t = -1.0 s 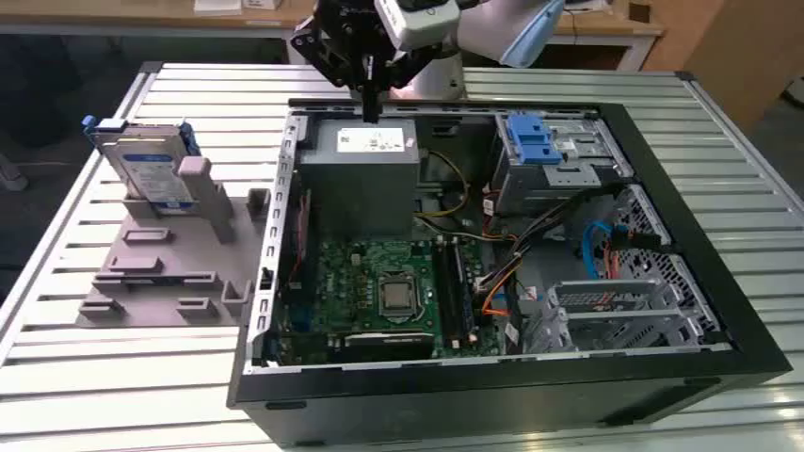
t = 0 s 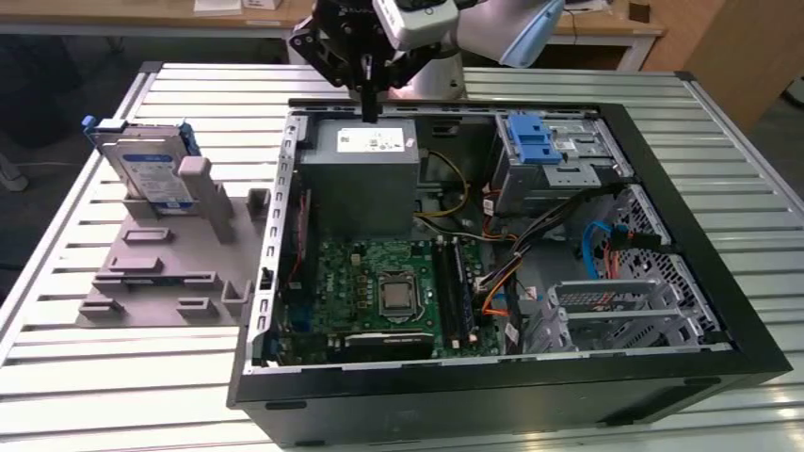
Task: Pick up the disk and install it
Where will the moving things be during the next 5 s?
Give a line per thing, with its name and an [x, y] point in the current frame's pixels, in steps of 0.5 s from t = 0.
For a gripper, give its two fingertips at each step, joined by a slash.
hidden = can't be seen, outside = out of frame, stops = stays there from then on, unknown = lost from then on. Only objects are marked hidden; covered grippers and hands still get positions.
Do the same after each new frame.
gripper: [371, 118]/[370, 118] [368, 118]/[367, 118] [363, 118]/[362, 118] [358, 118]/[357, 118] [353, 117]/[352, 117] [348, 116]/[348, 116] [342, 115]/[342, 115] [336, 115]/[335, 115] [330, 114]/[330, 114] [324, 114]/[324, 114] [318, 113]/[317, 113]

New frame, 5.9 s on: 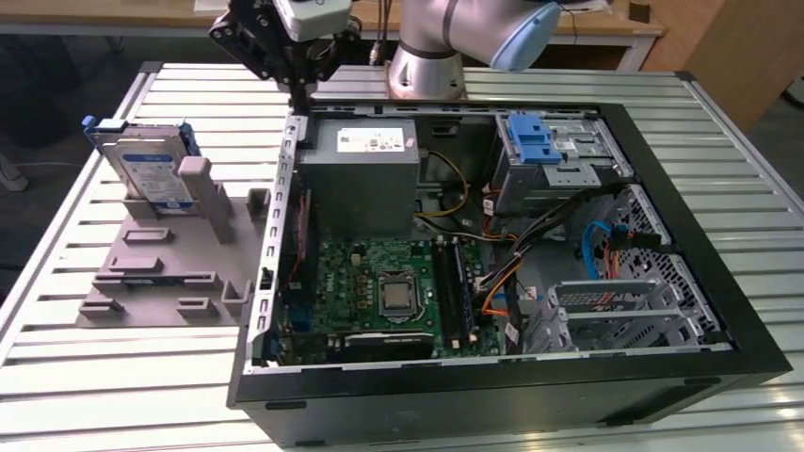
gripper: [306, 111]/[305, 111] [298, 109]/[298, 109] [290, 107]/[290, 107] [282, 105]/[282, 105] [274, 103]/[274, 103] [266, 102]/[266, 102] [259, 100]/[258, 100] [253, 99]/[252, 99] [247, 98]/[246, 98] [242, 98]/[241, 98] [237, 98]/[236, 98]

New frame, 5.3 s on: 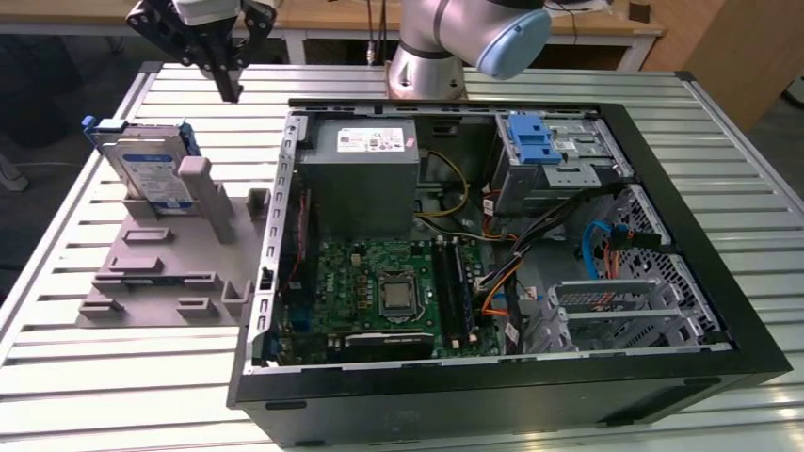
gripper: [234, 97]/[233, 97] [229, 97]/[228, 97] [224, 96]/[223, 96] [219, 96]/[219, 96] [215, 95]/[214, 95] [209, 95]/[209, 95] [206, 94]/[206, 94] [202, 93]/[202, 93] [199, 92]/[198, 92] [194, 91]/[194, 91] [190, 90]/[189, 90]

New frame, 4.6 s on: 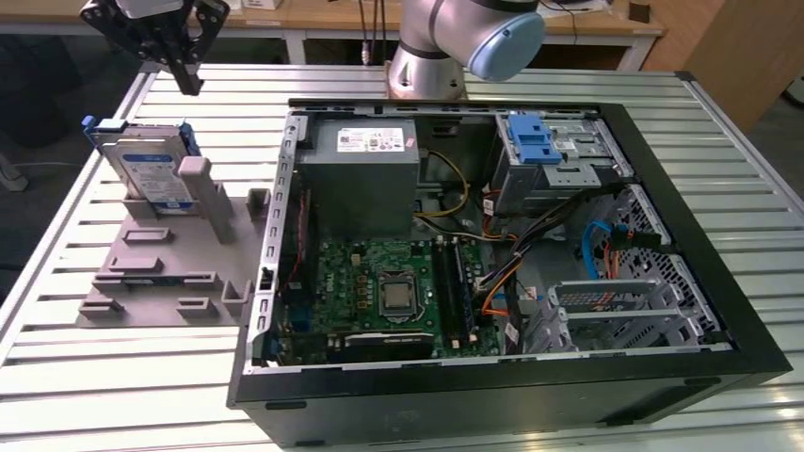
gripper: [194, 91]/[193, 91] [189, 90]/[188, 90] [184, 89]/[183, 89] [177, 88]/[177, 88] [170, 87]/[170, 87] [161, 87]/[160, 87] [152, 87]/[151, 87] [144, 87]/[143, 87] [135, 88]/[134, 88] [126, 89]/[125, 89] [119, 90]/[118, 90]

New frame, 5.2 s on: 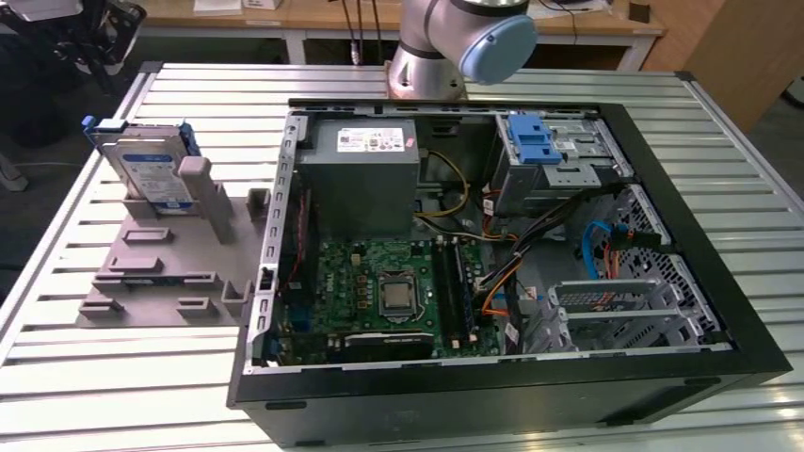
gripper: [116, 91]/[116, 91] [113, 92]/[112, 92] [108, 95]/[107, 95] [104, 97]/[103, 97] [100, 98]/[100, 98] [98, 99]/[97, 99] stops

